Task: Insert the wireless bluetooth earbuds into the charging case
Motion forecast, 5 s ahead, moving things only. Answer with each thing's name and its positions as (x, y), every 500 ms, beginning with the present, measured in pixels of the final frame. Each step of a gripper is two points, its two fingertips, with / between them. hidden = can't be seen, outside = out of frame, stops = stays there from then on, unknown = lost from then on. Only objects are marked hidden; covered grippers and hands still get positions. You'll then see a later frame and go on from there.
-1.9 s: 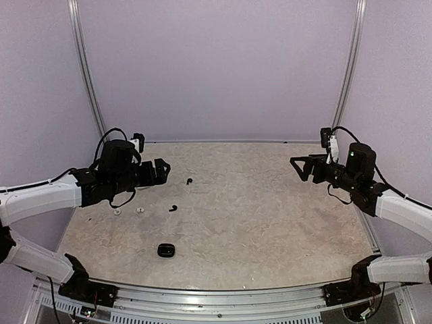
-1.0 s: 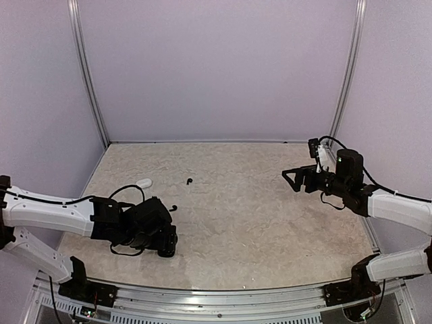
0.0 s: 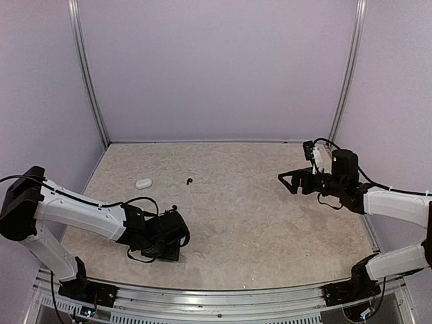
black charging case: hidden hidden hidden (233, 211) (231, 209) (230, 209) (231, 217) (227, 232) (224, 245) (223, 241) (223, 231)
robot's left gripper: (161, 250)/(177, 252) (198, 231)/(214, 237) (220, 209)/(236, 220) (224, 204)/(240, 216) (221, 202)/(238, 214) (211, 200)/(237, 222) (199, 209)/(216, 247) (214, 223)/(219, 261) (222, 236)/(222, 261) (223, 241)/(222, 259) (221, 222)/(224, 241)
robot's right gripper: (279, 177)/(296, 173) (275, 180)/(286, 177) (252, 184)/(258, 179) (233, 203)/(237, 196) (229, 211)/(232, 206) (228, 210)/(230, 207) (235, 219)/(235, 216) (233, 236)/(232, 233) (228, 247)/(227, 244) (225, 251)/(224, 248) (233, 235)/(228, 224)

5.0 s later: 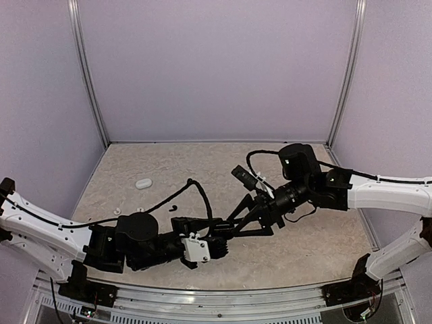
black charging case: (223, 230) (222, 208) (224, 203) (225, 201) (225, 197) (229, 190) (237, 185) (241, 189) (240, 192) (240, 195) (240, 196)
robot's left gripper: (220, 220)/(224, 239) (218, 199)/(226, 217) (219, 193)/(228, 212) (220, 191)/(229, 210) (219, 188)/(229, 207) (213, 179)/(233, 214) (196, 160)/(223, 192) (202, 153)/(222, 179) (224, 178)/(230, 195) (232, 188)/(234, 198) (232, 191)/(234, 198)
robot's right gripper: (234, 233)/(229, 221) (249, 202)/(252, 175) (232, 209)/(232, 194) (230, 202)/(228, 195) (228, 204)/(226, 200) (229, 201)/(228, 197) (242, 191)/(242, 186) (245, 196)/(244, 190) (244, 200)/(242, 193) (243, 203)/(241, 196) (242, 207)/(240, 196)

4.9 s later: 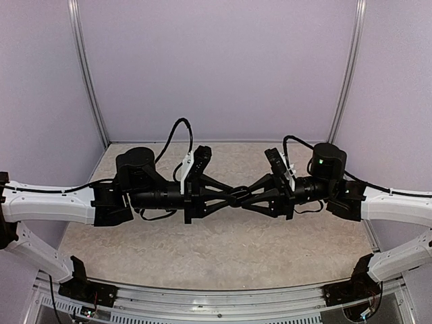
black charging case: (240, 196) (240, 196) (241, 197) (240, 195) (238, 195) (238, 195) (237, 195) (235, 196) (236, 196) (244, 186) (245, 183)
robot's left gripper: (232, 191)/(234, 198) (232, 191)/(234, 198) (233, 192)/(235, 199) (232, 186)/(236, 199) (221, 166)/(227, 177) (221, 170)/(228, 191) (225, 176)/(234, 197) (219, 167)/(228, 185) (207, 153)/(221, 170) (158, 101)/(168, 90) (141, 117)/(150, 101)
robot's right gripper: (242, 206)/(240, 196) (241, 208)/(238, 198) (240, 209)/(238, 200) (240, 208)/(238, 201) (238, 207)/(237, 200) (238, 206)/(236, 199) (237, 207)/(236, 200) (236, 210)/(234, 203) (236, 210)/(234, 203) (244, 198)/(243, 193) (247, 190)/(247, 186)

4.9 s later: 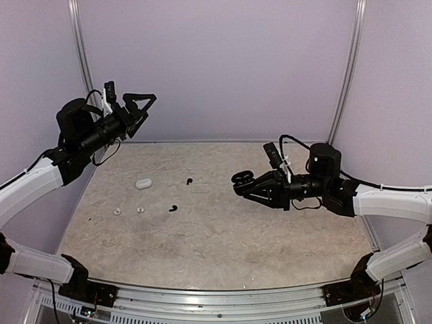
black charging case: (244, 183) (257, 180) (266, 179) (266, 182) (265, 184) (265, 184) (267, 180) (263, 174) (257, 173) (252, 175) (252, 176)
black earbud: (173, 209) (173, 209) (173, 209) (173, 209) (173, 209) (173, 209) (184, 198) (212, 177) (231, 167) (238, 167) (241, 169)
robot's left gripper: (147, 114)/(155, 97) (143, 153)/(160, 146) (169, 168)/(183, 169) (170, 188)/(180, 194) (171, 201)/(179, 207) (174, 207)/(178, 210) (185, 198)/(187, 200) (213, 157)/(216, 160) (226, 153)/(229, 157) (235, 159)/(237, 163) (239, 164)/(241, 168)
robot's right gripper: (245, 193)/(244, 189) (263, 179)/(264, 176) (265, 189)/(266, 186) (265, 192)/(266, 188) (266, 194)/(266, 190) (266, 194)/(266, 190) (266, 190)/(267, 186) (261, 183)/(262, 176) (253, 182)/(254, 174) (247, 189)/(248, 179) (246, 188)/(248, 179)

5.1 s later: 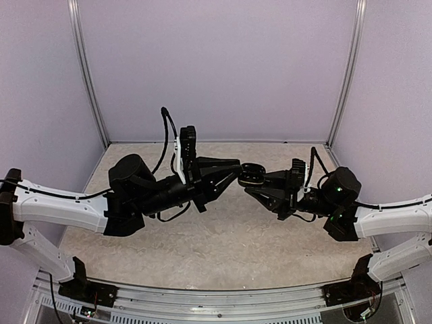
robot's left gripper: (239, 164)/(241, 168) (240, 164)/(242, 168) (239, 164)/(241, 168) (240, 163)/(242, 167) (240, 162)/(243, 165) (237, 160)/(239, 165) (240, 163)/(242, 167) (239, 161)/(242, 165) (237, 160)/(240, 163) (236, 160)/(242, 165) (230, 158)/(243, 174)
robot's right gripper: (246, 188)/(248, 179) (246, 189)/(248, 179) (246, 189)/(248, 179) (246, 189)/(247, 180) (246, 189)/(247, 180) (246, 185)/(247, 176) (245, 185)/(246, 176) (245, 185)/(246, 176) (245, 183)/(246, 174) stops

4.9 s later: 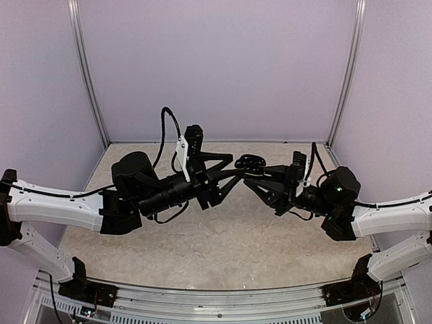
black charging case: (251, 168) (251, 175) (247, 195) (245, 199) (242, 201) (241, 201) (240, 199) (238, 195) (242, 186) (247, 185) (254, 182)
black earbud: (239, 164) (238, 173) (234, 197) (232, 201) (230, 204) (231, 204) (232, 201) (233, 195) (236, 186) (242, 185) (248, 182)
robot's left gripper: (231, 158)/(243, 172) (206, 155)/(219, 183) (207, 169)/(216, 201) (214, 177)/(221, 209) (219, 175)/(225, 207) (224, 178)/(229, 208) (227, 177)/(233, 206) (225, 171)/(235, 199) (216, 173)/(228, 206) (186, 145)/(208, 158) (178, 155)/(196, 158)
robot's right gripper: (246, 180)/(248, 171) (246, 189)/(247, 180) (246, 211)/(243, 201) (245, 216)/(241, 206) (243, 216)/(239, 207) (242, 216)/(239, 207) (240, 214)/(237, 205) (238, 210)/(235, 201) (239, 199)/(238, 190) (242, 200)/(241, 191) (254, 190)/(254, 183)

